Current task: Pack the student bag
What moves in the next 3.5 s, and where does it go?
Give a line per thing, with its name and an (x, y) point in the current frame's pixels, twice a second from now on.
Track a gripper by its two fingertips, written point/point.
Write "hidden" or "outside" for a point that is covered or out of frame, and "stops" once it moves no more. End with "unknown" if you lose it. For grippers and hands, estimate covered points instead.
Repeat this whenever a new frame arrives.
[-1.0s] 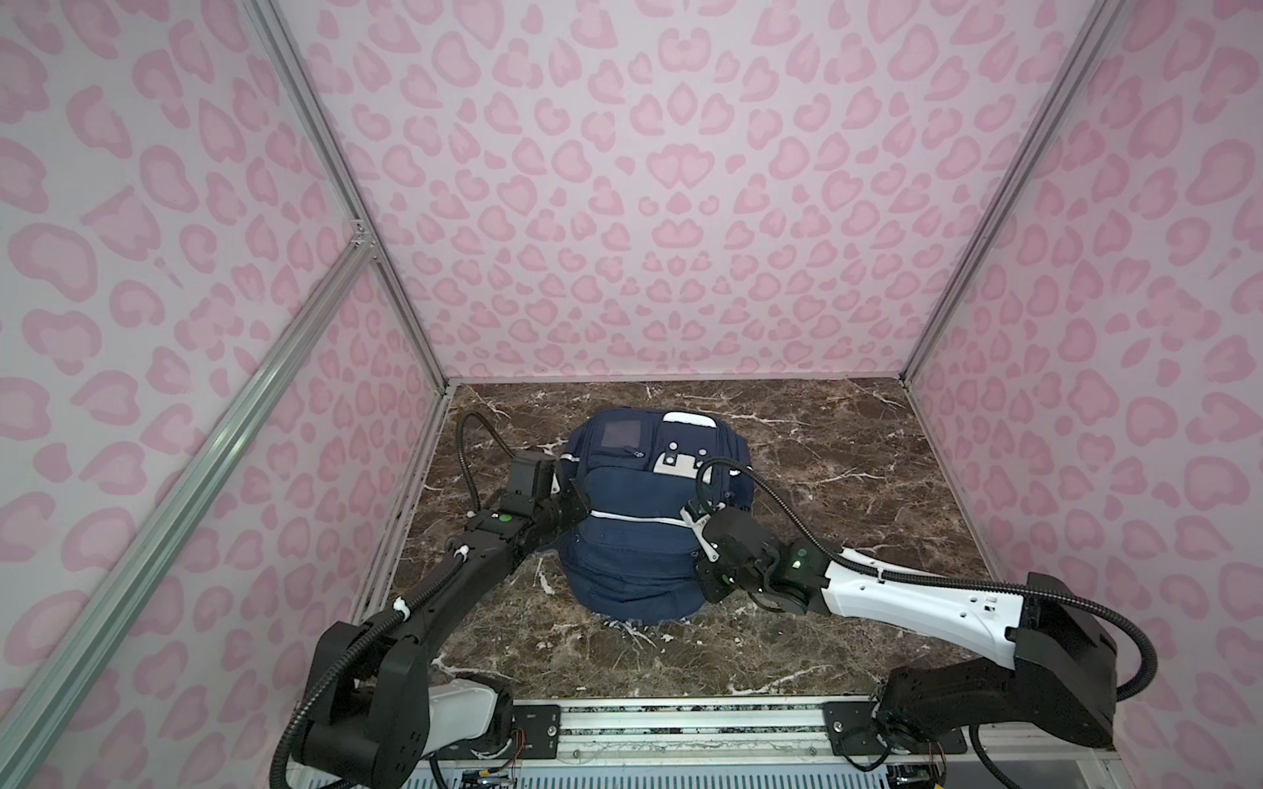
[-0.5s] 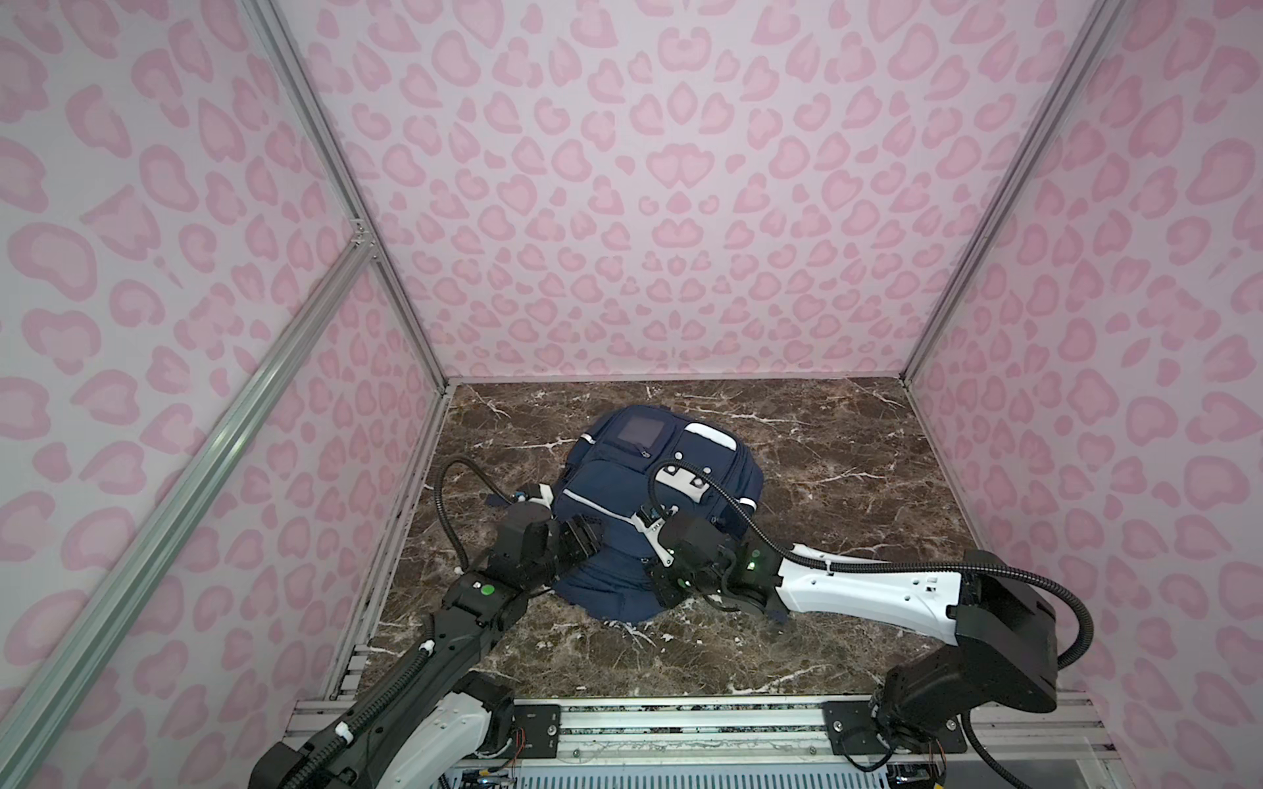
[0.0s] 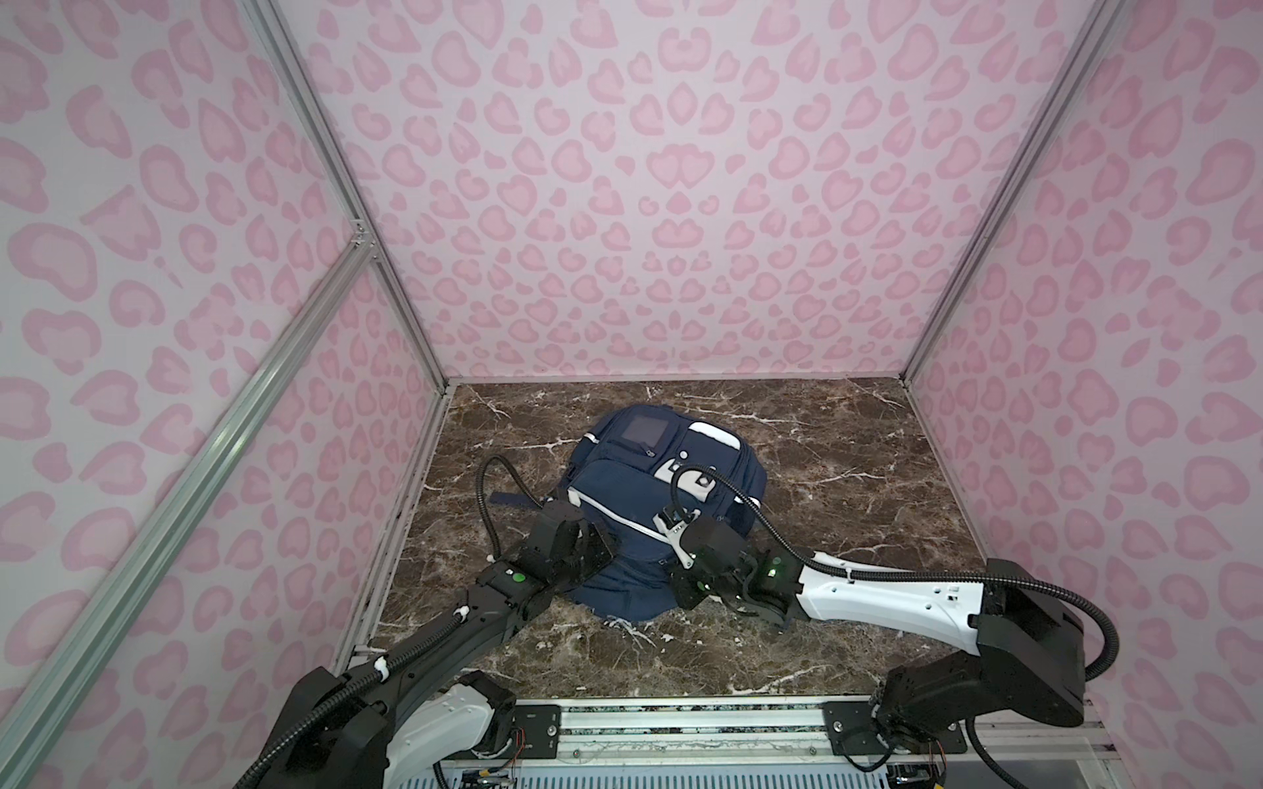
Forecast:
robot's left gripper: (616, 539)/(617, 538) (635, 547)/(636, 546) (581, 507)/(626, 505) (452, 513)/(494, 496) (478, 491)/(522, 483) (488, 482)/(535, 478) stops
robot's right gripper: (666, 568)/(667, 567) (709, 527)/(709, 527) (746, 488)/(796, 479) (836, 482)/(887, 488) (834, 479)/(883, 484) (831, 474)/(880, 478) (824, 468)/(875, 466) (828, 479)/(876, 482)

